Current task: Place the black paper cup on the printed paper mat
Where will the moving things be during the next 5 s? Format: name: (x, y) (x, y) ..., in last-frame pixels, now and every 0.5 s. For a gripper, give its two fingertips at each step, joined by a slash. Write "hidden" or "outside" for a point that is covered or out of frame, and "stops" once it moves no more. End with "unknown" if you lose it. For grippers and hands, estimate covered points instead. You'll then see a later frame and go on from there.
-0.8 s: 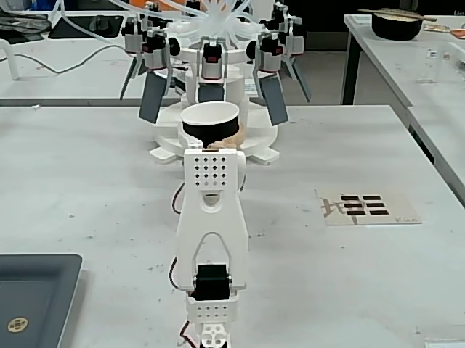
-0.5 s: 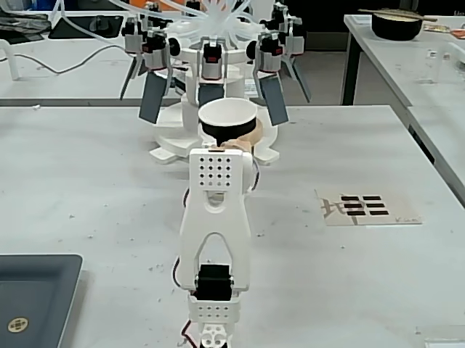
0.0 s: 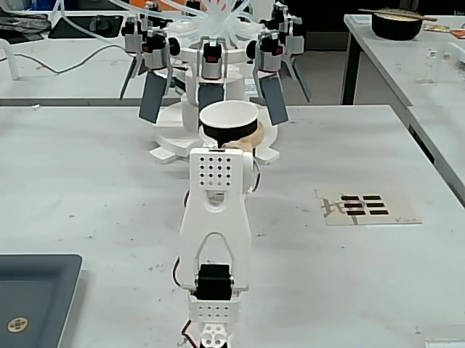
black paper cup: (228, 141) (228, 138) (228, 143) (241, 152) (272, 178) (305, 175) (337, 172) (356, 169) (365, 167) (369, 171) (368, 174)
gripper: (238, 132)/(232, 132) (237, 129)/(232, 129) (236, 133)/(231, 133) (251, 144)/(246, 144) (281, 172)/(275, 171) (317, 173)/(312, 172) (350, 166)/(345, 164) (363, 160)/(359, 158) (372, 155)/(368, 154) (375, 161)/(371, 160) (375, 167)/(363, 162)

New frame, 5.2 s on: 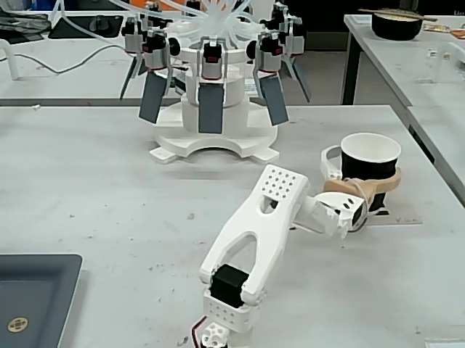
gripper: (375, 171)/(352, 162) (387, 178)/(346, 160) (387, 171)/(341, 151) (363, 158)/(319, 139) (312, 139)/(276, 128) (252, 132)/(226, 127) (226, 147)/(209, 146) (221, 136)/(205, 136) (221, 130)/(212, 130) (219, 132)/(214, 132) (219, 134)/(215, 134)

